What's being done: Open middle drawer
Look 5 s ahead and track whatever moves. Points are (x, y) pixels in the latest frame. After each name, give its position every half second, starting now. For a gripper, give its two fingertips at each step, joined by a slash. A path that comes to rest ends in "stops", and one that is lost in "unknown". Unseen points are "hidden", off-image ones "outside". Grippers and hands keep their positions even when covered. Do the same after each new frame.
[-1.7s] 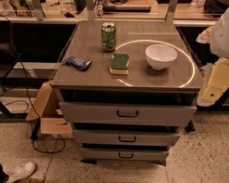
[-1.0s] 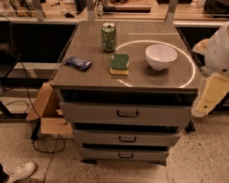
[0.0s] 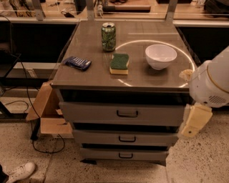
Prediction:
robot gripper: (180, 75)/(181, 136) (175, 93)/(173, 154) (170, 106)/(167, 166) (165, 115)/(160, 173) (160, 121)/(151, 175) (156, 123)/(148, 176) (153, 124)/(142, 174) (149, 128)/(138, 175) (138, 137)/(129, 181) (138, 136)/(129, 178) (140, 131)/(129, 171)

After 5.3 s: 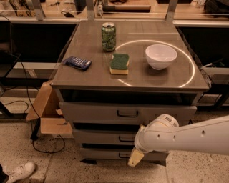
robot gripper: (141, 126)/(130, 164) (142, 130)/(133, 168) (142, 132)/(133, 169) (139, 130)/(130, 166) (136, 130)/(127, 165) (135, 129)/(127, 164) (134, 130)/(126, 165) (133, 131)/(126, 164) (132, 133)/(126, 157) (130, 136)/(127, 150) (130, 137)/(128, 148)

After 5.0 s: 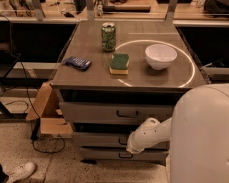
gray drawer with black handle: (126, 137) (126, 138) (126, 140) (126, 141) (126, 141) (127, 143) (127, 145) (127, 148) (127, 151) stops
robot gripper: (130, 137)/(128, 148) (130, 139)/(128, 150) (130, 141)/(128, 152) (131, 142)/(128, 154) (131, 143)/(128, 155) (132, 146)/(129, 159) (133, 149)/(130, 162) (135, 155)/(132, 165) (136, 160)/(134, 168) stops

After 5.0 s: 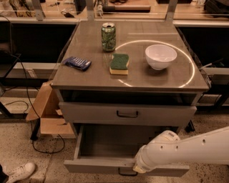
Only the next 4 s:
robot gripper: (136, 160)/(134, 168) (137, 155)/(134, 173) (141, 153)/(137, 176) (145, 151)/(142, 179) (150, 150)/(147, 182) (151, 150)/(148, 182) (155, 152)/(154, 182) (162, 157)/(162, 182) (171, 162)/(174, 182)

